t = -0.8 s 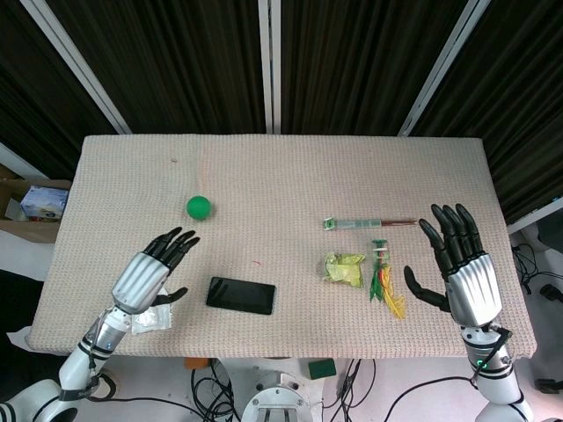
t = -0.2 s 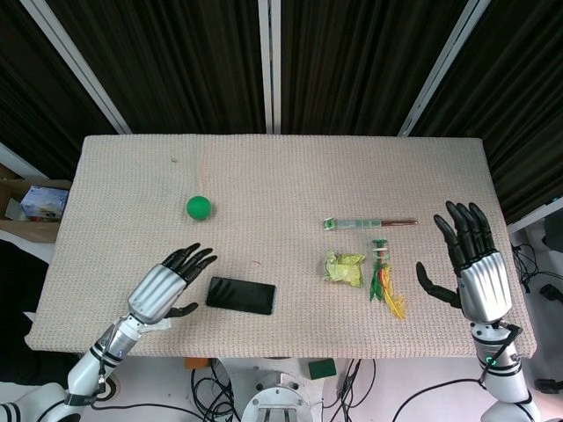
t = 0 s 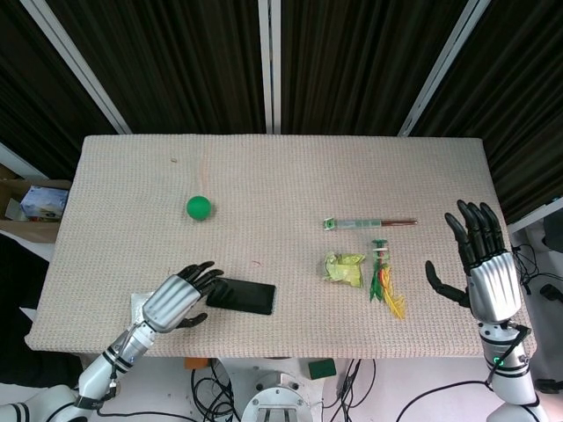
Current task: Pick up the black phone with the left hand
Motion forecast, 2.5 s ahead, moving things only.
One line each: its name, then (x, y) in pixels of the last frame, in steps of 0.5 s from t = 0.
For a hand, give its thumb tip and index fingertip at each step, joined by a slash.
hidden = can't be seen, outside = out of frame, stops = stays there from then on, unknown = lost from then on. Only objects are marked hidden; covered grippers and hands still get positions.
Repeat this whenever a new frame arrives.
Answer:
black phone with blue back: (241, 295) (241, 295) (241, 295) (245, 289) (248, 273) (258, 253)
left robot hand: (207, 315)/(220, 281) (223, 315)/(239, 286) (232, 312)/(250, 287) (233, 301)/(248, 279) (241, 278)/(251, 262) (248, 257)/(264, 228)
right robot hand: (428, 261)/(446, 214) (437, 261)/(456, 214) (441, 262)/(459, 214) (439, 262)/(456, 215) (443, 259)/(461, 212) (447, 256)/(466, 208)

